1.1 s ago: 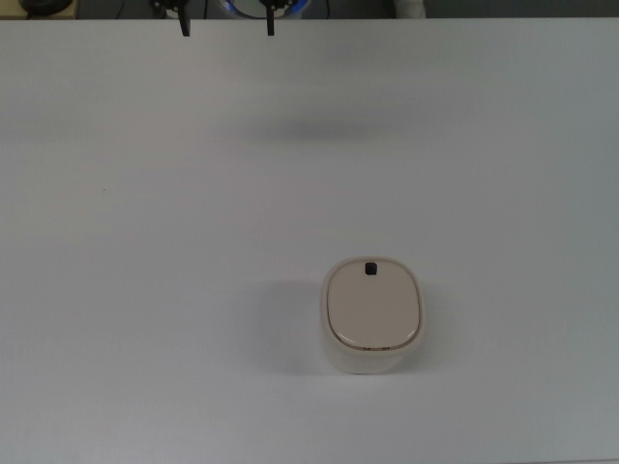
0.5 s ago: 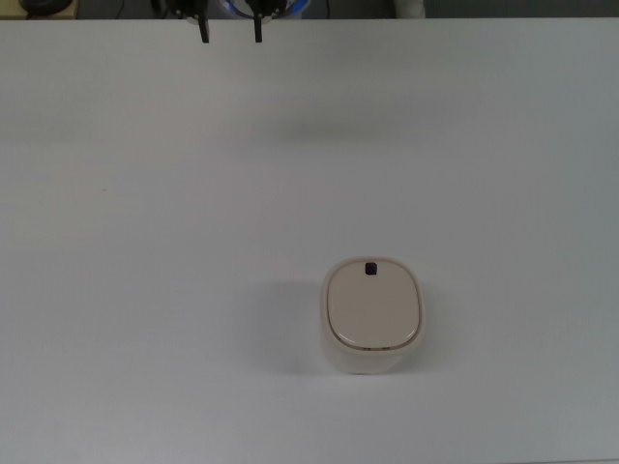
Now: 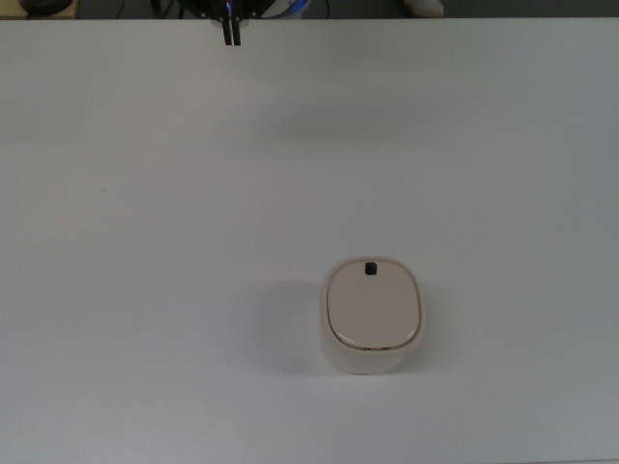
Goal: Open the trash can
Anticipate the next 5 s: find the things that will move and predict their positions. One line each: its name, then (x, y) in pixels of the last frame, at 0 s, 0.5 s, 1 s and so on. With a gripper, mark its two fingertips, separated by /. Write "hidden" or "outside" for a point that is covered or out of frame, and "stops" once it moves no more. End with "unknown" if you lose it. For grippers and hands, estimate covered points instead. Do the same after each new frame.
beige trash can lid: (373, 304) (373, 304) (373, 304) (373, 304) (373, 304) (373, 304) (373, 305) (375, 305) (379, 312) (381, 325) (381, 325)
black robot gripper: (228, 44)/(237, 44) (242, 73)/(249, 73) (288, 141)/(294, 141) (330, 216)/(336, 216) (353, 258)/(359, 258) (375, 280)/(380, 280) (378, 286)/(385, 286) (376, 277)/(383, 277) (353, 217)/(360, 217) (301, 109)/(307, 109) (259, 58)/(279, 58)

